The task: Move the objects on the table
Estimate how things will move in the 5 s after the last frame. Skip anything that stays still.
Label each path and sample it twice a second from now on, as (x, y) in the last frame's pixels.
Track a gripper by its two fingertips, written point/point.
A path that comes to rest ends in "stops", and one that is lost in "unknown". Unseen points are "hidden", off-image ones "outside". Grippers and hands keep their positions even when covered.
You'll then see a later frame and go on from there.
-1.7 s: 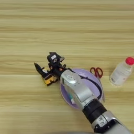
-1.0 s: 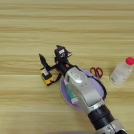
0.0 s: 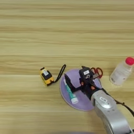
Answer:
green and white glue stick: (71, 91) (71, 91) (71, 91) (71, 91) (71, 91) (71, 91) (71, 91) (73, 90) (74, 89) (77, 82) (87, 74)
black robot gripper: (64, 73)/(82, 66) (65, 78)/(82, 70) (65, 82)/(81, 74) (66, 86)/(81, 78) (65, 88)/(80, 79) (65, 89)/(80, 81) (67, 90)/(80, 83) (69, 90)/(78, 85) (70, 89)/(76, 85) (72, 82)/(79, 79) (82, 74)/(89, 71)

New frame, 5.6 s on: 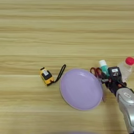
green and white glue stick: (107, 72) (109, 81) (110, 85) (110, 88) stops
black robot gripper: (102, 72)/(109, 70) (104, 80)/(111, 78) (105, 84)/(112, 82) (105, 87)/(112, 84) (104, 87)/(112, 85) (102, 86)/(113, 83) (100, 83)/(116, 78) (96, 79)/(115, 73) (85, 79)/(103, 73) (75, 80)/(92, 73) (70, 85)/(86, 77)

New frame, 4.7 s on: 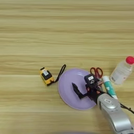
purple plate: (79, 89) (79, 89) (79, 89) (78, 88) (77, 86) stops
black robot gripper: (72, 82)/(89, 75) (69, 86)/(84, 78) (65, 85)/(80, 76) (63, 82)/(78, 74) (63, 79)/(78, 71) (64, 77)/(78, 69) (64, 75)/(79, 67) (63, 71)/(78, 63) (60, 68)/(74, 59) (51, 71)/(65, 61) (45, 72)/(59, 61)

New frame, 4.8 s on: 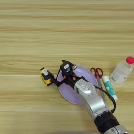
yellow and black tape measure: (47, 77) (47, 77) (47, 77) (47, 77) (47, 77) (47, 77) (46, 77) (47, 72) (48, 67) (52, 62) (64, 59)
black robot gripper: (47, 71)/(62, 60) (42, 73)/(56, 62) (40, 80)/(53, 67) (41, 81)/(53, 68) (41, 80)/(52, 69) (42, 79)/(51, 71) (43, 79)/(50, 72) (43, 74)/(51, 67) (45, 70)/(52, 63) (50, 66)/(57, 59) (61, 62)/(69, 56)

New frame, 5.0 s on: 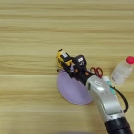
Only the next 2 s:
yellow and black tape measure: (64, 59) (71, 70) (74, 76) (77, 80) (76, 80)
black robot gripper: (61, 62)/(69, 56) (68, 73)/(76, 67) (71, 77)/(79, 72) (74, 80)/(81, 75) (74, 80)/(80, 75)

